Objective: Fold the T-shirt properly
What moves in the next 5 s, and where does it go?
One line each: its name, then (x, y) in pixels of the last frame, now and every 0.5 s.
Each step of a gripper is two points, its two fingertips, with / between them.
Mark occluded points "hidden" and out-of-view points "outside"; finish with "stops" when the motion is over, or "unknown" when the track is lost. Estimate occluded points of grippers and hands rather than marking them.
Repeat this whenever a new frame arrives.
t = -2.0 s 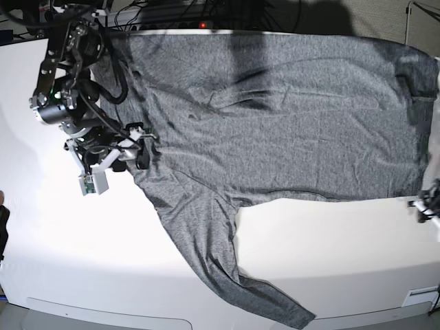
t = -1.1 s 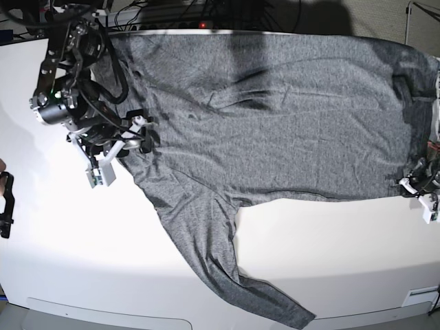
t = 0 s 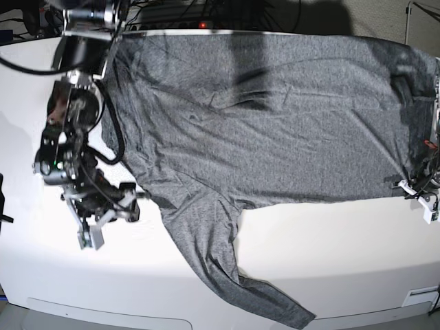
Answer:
grey long-sleeved T-shirt: (262, 133) (262, 133) (263, 133) (263, 133) (260, 140) (253, 157) (248, 157) (244, 150) (241, 144) (234, 136) (232, 133)
robot's left gripper: (408, 193)/(407, 194) (408, 195)/(407, 195) (408, 195)/(407, 195) (408, 195)/(407, 195) (380, 213)/(379, 213) (385, 227)/(384, 227) (396, 233)/(396, 233) (399, 210)/(399, 210) (411, 200)/(410, 200) (410, 163)/(409, 163) (404, 135)/(403, 135)
robot's right gripper: (139, 222)/(121, 224) (159, 215)/(144, 216) (168, 212)/(153, 213) (174, 208)/(173, 208) (154, 223)/(154, 223) (140, 256)/(140, 256) (124, 234)/(124, 234) (124, 215)/(123, 215) (117, 185)/(116, 186) (107, 161)/(107, 161) (110, 134)/(110, 134)

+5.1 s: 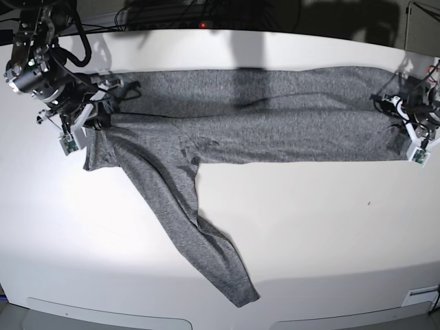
grey long-sleeved T-shirt: (232, 133) (231, 131) (231, 131) (230, 131) (230, 131) (230, 131) (230, 131) (230, 131) (231, 130) (236, 127) (243, 121)
robot's left gripper: (403, 132)/(402, 131) (404, 128)/(403, 127) (404, 127)/(403, 126) (410, 130)/(397, 123) (421, 142)/(406, 133) (413, 199)/(396, 191) (415, 210)/(398, 203) (416, 207)/(399, 200) stops
robot's right gripper: (110, 132)/(110, 132) (106, 125)/(106, 126) (104, 124)/(104, 124) (104, 115)/(89, 122) (109, 130)/(94, 138) (171, 212)/(154, 219) (203, 262)/(188, 265) (210, 248)/(195, 250) (202, 234)/(187, 235) (261, 193)/(250, 200) (294, 133)/(286, 144)

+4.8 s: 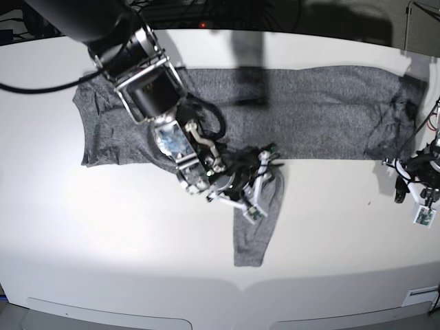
grey long-sleeved T-shirt: (242, 123) (245, 119) (245, 120) (245, 120) (245, 120) (247, 121) (250, 123) (252, 124) stops
robot's left gripper: (413, 205)/(397, 199) (413, 205)/(396, 199) (382, 207)/(365, 200) (342, 234)/(325, 231) (264, 240)/(247, 232) (270, 223)/(255, 217) (301, 218)/(286, 212) (352, 211)/(338, 206) (350, 223)/(335, 220) (355, 232)/(340, 229) (352, 216)/(339, 213)
robot's right gripper: (290, 158)/(281, 168) (289, 137)/(280, 148) (288, 209)/(276, 217) (156, 246)/(143, 248) (110, 244)/(98, 245) (114, 243)/(102, 243) stops

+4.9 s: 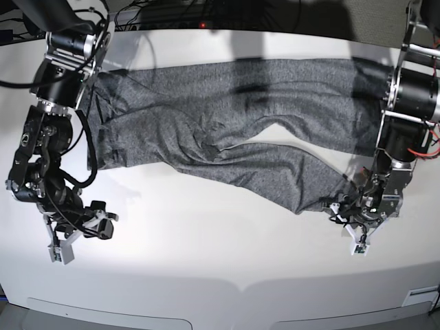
grey long-sleeved T-shirt: (253, 124) (253, 124) (253, 124) (253, 124) (253, 124) (253, 124) (253, 124) (253, 126) (251, 124) (247, 115) (242, 110)
robot's left gripper: (354, 218)/(339, 216) (348, 216)/(347, 216) (346, 228)/(345, 228) (347, 227)/(346, 227) (347, 227)/(346, 227) (347, 227)/(346, 227) (347, 227)/(346, 227) (347, 232)/(346, 231) (379, 222)/(377, 221) (374, 182)/(373, 182) (382, 149)/(380, 148)
robot's right gripper: (117, 243)/(104, 243) (117, 243)/(104, 243) (142, 218)/(126, 224) (179, 171)/(165, 187) (198, 161)/(185, 174) (198, 163)/(188, 173) (192, 172)/(192, 173) (196, 185)/(195, 186) (181, 191)/(181, 192) (168, 162)/(167, 163) (156, 131)/(155, 132)

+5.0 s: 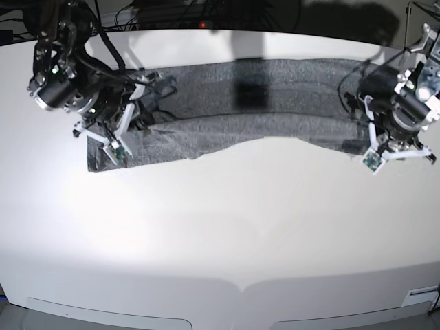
grey long-sleeved T-shirt: (242, 110) (241, 110) (241, 109) (241, 109) (241, 109) (241, 109) (253, 126) (251, 137) (245, 141) stops
robot's left gripper: (382, 149)/(380, 148) (380, 130)/(379, 130) (385, 134)/(384, 134) (381, 140)/(378, 137) (398, 140)/(395, 138) (366, 142)/(362, 141) (372, 143)/(369, 142) (371, 162)/(368, 161) (373, 167)/(370, 166) (378, 196)/(375, 195) (390, 201)/(363, 190)
robot's right gripper: (156, 131)/(155, 132) (155, 98)/(154, 98) (157, 98)/(156, 98) (157, 96)/(157, 97) (168, 86)/(153, 98) (186, 112)/(171, 124) (188, 132)/(174, 138) (175, 145)/(161, 151) (157, 150)/(142, 153) (150, 159)/(134, 164) (144, 193)/(126, 200)

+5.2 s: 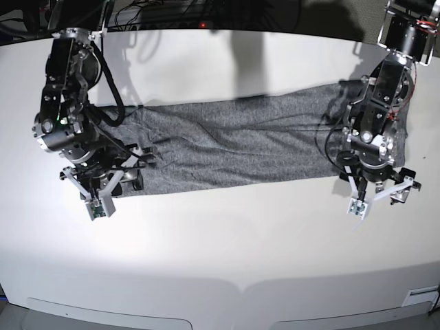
grey long-sleeved T-shirt: (243, 143) (243, 143) (243, 143) (243, 143) (243, 143) (243, 143) (241, 143) (239, 144) (238, 144) (225, 145) (212, 145)
robot's left gripper: (390, 201)/(363, 190) (414, 186)/(391, 171) (435, 181)/(414, 171) (427, 131)/(413, 134) (396, 120)/(386, 126) (388, 120)/(381, 127) (384, 132)/(376, 140) (381, 139)/(380, 140) (374, 163)/(374, 163) (345, 163)/(344, 163) (290, 168)/(289, 168)
robot's right gripper: (144, 193)/(126, 200) (149, 191)/(131, 198) (159, 185)/(142, 193) (172, 195)/(154, 206) (174, 188)/(156, 200) (174, 188)/(157, 200) (174, 188)/(156, 200) (174, 188)/(156, 200) (176, 204)/(158, 216) (180, 251)/(160, 263) (194, 262)/(173, 273)

